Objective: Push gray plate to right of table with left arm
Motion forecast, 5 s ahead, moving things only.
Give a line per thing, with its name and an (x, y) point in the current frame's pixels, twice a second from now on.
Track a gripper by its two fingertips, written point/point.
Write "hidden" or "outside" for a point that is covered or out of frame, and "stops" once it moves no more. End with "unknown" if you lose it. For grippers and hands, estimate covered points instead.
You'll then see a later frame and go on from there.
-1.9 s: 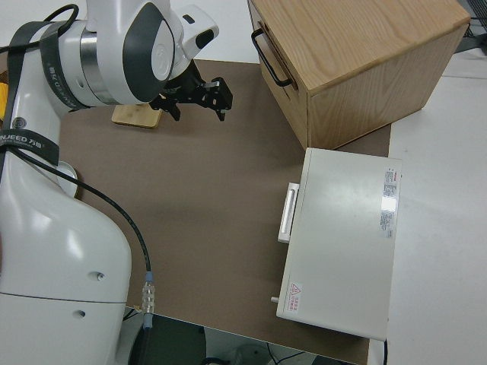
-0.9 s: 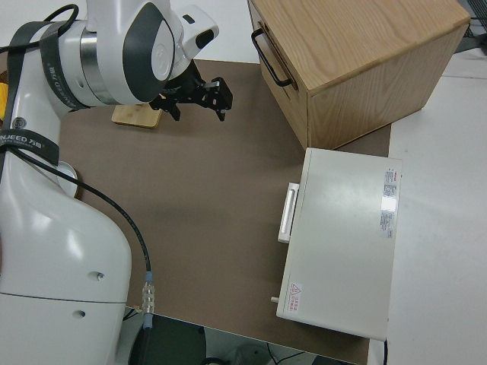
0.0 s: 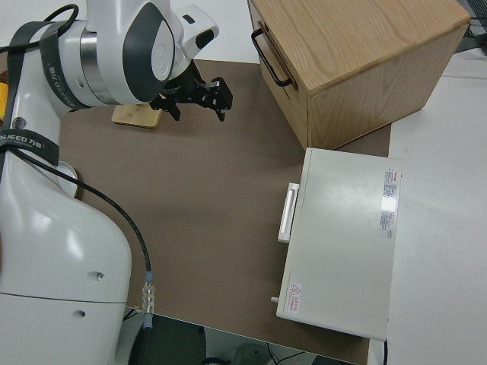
gray plate: (52, 186) (52, 186) (52, 186) (52, 186) (52, 186) (52, 186) (52, 186) (52, 186) (52, 186) (52, 186) (67, 189)
left black gripper: outside outside outside outside outside outside outside outside (30, 182)/(29, 186) (31, 183)/(30, 187) (46, 187)/(45, 190)

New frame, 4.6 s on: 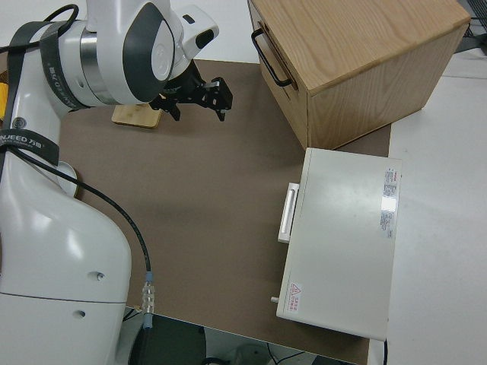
gray plate: (52, 186) (71, 190) (90, 193) (109, 197) (139, 204) (167, 210) (184, 213) (189, 215) stops
left black gripper: (31, 183)/(30, 187) (50, 187)/(49, 191) (69, 192)/(67, 195) (88, 196)/(86, 200) (117, 203)/(115, 206) (144, 208)/(142, 212) (161, 211)/(160, 215) (169, 213)/(168, 217) (168, 209)/(167, 212) (153, 196)/(152, 200) (138, 183)/(137, 187)

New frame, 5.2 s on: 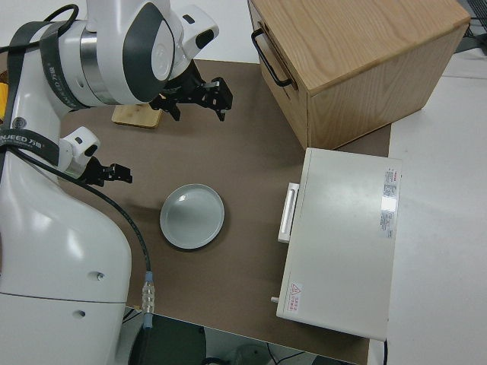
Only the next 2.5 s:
left black gripper: (132, 178)/(131, 182) (100, 175)/(99, 178) (68, 171)/(66, 175) (42, 169)/(40, 173) outside outside

